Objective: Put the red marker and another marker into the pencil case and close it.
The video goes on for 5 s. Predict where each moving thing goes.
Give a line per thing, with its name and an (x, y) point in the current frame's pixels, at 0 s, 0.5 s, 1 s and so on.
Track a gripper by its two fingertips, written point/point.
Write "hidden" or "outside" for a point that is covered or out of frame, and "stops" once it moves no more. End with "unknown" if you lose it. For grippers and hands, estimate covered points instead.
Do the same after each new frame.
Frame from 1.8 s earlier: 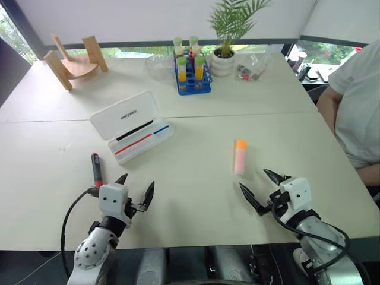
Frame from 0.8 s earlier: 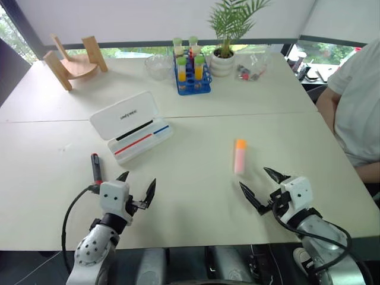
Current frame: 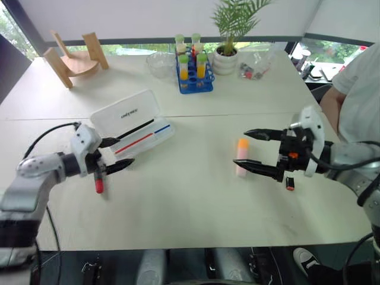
translucent white pencil case: (131, 127) (131, 127) (157, 136) (183, 152) (183, 153) (177, 155) (172, 149) (171, 146) (171, 146) (172, 147) (173, 154)
left gripper: (121, 140)/(135, 159) (138, 145)/(149, 163) (159, 158)/(165, 168) (180, 178)/(182, 181) (180, 179)/(182, 182) (178, 179)/(179, 187) (171, 161)/(176, 183) (165, 154)/(172, 178) (169, 164)/(175, 181) (173, 173)/(178, 183) (167, 183)/(169, 187)
right gripper: (233, 160)/(243, 133) (237, 156)/(248, 128) (240, 147)/(252, 119) (242, 140)/(256, 112) (243, 137)/(257, 110) (240, 136)/(254, 108) (238, 137)/(252, 109) (235, 137)/(248, 109) stops

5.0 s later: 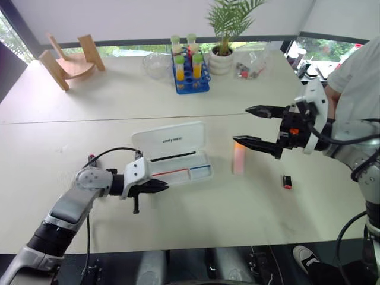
black marker with red cap: (96, 174) (96, 174) (96, 174) (96, 174) (103, 171) (120, 165) (137, 158) (158, 159) (176, 167) (174, 167) (172, 167)
left gripper: (167, 183)/(169, 187) (164, 184)/(165, 188) (163, 172)/(161, 201) (104, 148)/(120, 167) (85, 150)/(107, 158) (117, 149)/(131, 158) (149, 147)/(154, 157) (175, 152)/(175, 162) (193, 153)/(189, 170) (163, 138)/(166, 163) (138, 127)/(147, 159)
right gripper: (232, 137)/(245, 110) (232, 137)/(245, 108) (233, 137)/(245, 108) (231, 136)/(243, 108) (230, 136)/(242, 108) (232, 135)/(244, 106) (235, 134)/(247, 105) (237, 134)/(251, 106) (240, 135)/(256, 107) (227, 146)/(247, 121) (219, 154)/(238, 132)

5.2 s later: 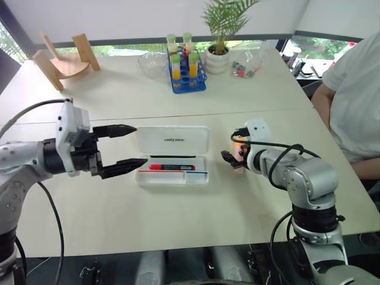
pink highlighter with orange cap: (240, 157) (236, 152) (236, 142) (169, 170) (159, 173) (160, 175) (162, 177) stops
small black and red eraser: hidden hidden (284, 179) hidden (284, 179) (284, 179) (284, 179) (284, 179) (281, 179) (275, 178) (216, 164)
left gripper: (137, 129)/(148, 160) (125, 123)/(139, 153) (106, 119)/(120, 148) (112, 126)/(122, 156) (115, 127)/(125, 158) (125, 130)/(134, 161) (136, 133)/(143, 164) (143, 136)/(149, 167) (143, 133)/(150, 163) (138, 132)/(147, 161) (136, 127)/(145, 156)
right gripper: (221, 152)/(235, 132) (225, 152)/(239, 145) (229, 148)/(237, 138) (166, 176)/(169, 163) (154, 179)/(157, 166) (198, 173)/(210, 161) (242, 166)/(264, 156) (275, 182)/(298, 178) (272, 180)/(291, 177) (269, 175)/(275, 172) (210, 167)/(211, 162)

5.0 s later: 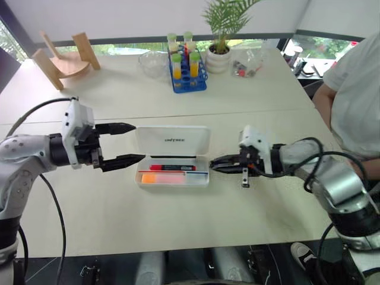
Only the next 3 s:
translucent white pencil case: (175, 156) (175, 156) (175, 156) (175, 156) (175, 157) (176, 164) (177, 170)
small black and red eraser: (216, 164) (198, 176) (195, 180) (195, 180) (195, 180) hidden hidden
left gripper: (136, 127)/(145, 156) (135, 132)/(145, 162) (130, 126)/(142, 154) (121, 106)/(133, 123) (145, 117)/(145, 119) (162, 146)/(162, 149) (177, 168)/(178, 170)
right gripper: (210, 167)/(211, 162) (193, 179)/(194, 172) (195, 184)/(193, 159) (198, 161)/(201, 131) (207, 146)/(218, 117) (214, 146)/(226, 118) (219, 147)/(232, 119)

